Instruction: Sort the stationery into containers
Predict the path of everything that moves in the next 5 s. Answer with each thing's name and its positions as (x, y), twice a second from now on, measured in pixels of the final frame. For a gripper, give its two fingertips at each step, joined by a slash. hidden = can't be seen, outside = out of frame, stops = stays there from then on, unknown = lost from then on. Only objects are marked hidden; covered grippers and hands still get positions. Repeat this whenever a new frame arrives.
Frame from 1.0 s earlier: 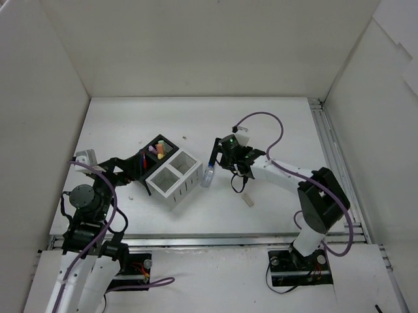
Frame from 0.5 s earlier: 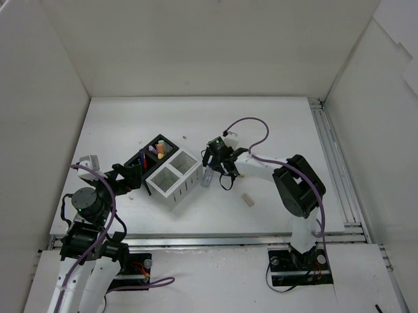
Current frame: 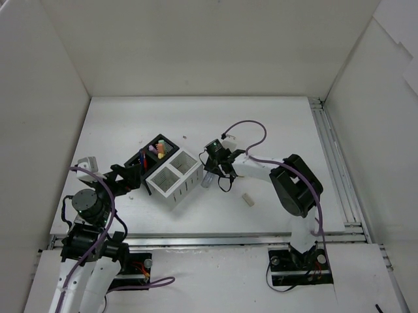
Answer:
clear bottle with blue cap: (208, 177) (216, 165) (184, 142) (179, 156) (185, 169) (185, 170) (185, 170) (185, 170) hidden hidden (185, 170)
robot's left gripper: (117, 171)/(138, 164) (110, 171)/(132, 164) (113, 173)/(134, 165) (114, 173)/(135, 166) (120, 172)/(141, 166) (132, 165)/(154, 163) (130, 165)/(151, 163) (128, 166)/(150, 164) (115, 173)/(137, 166) (114, 174)/(136, 166) (169, 136)/(191, 143)
robot's right gripper: (208, 169)/(215, 171) (215, 159)/(222, 160) (180, 139)/(186, 135) (174, 156)/(179, 151) (186, 154)/(203, 139) (231, 184)/(252, 177) (241, 197)/(243, 197) (201, 160)/(204, 158) (163, 172)/(165, 169) (156, 181)/(167, 160) (246, 133)/(272, 136)

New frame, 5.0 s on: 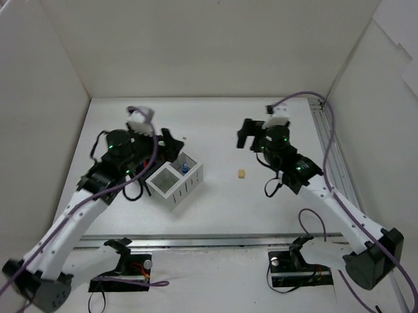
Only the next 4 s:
small yellow eraser: (242, 173) (242, 173) (242, 173) hidden hidden hidden hidden (165, 188) (165, 188)
robot's left gripper: (161, 137)/(184, 143) (227, 150)/(246, 161) (228, 169)/(248, 177) (237, 173)/(239, 174) (235, 175)/(238, 176) (198, 160)/(201, 161) (160, 180)/(167, 180) (123, 174)/(150, 167) (86, 183)/(110, 165)
robot's right gripper: (238, 132)/(263, 132) (310, 163)/(334, 180) (308, 169)/(332, 186) (306, 170)/(330, 186) (308, 170)/(332, 187) (307, 170)/(331, 186) (305, 171)/(329, 186) (307, 171)/(331, 186) (313, 170)/(337, 188)

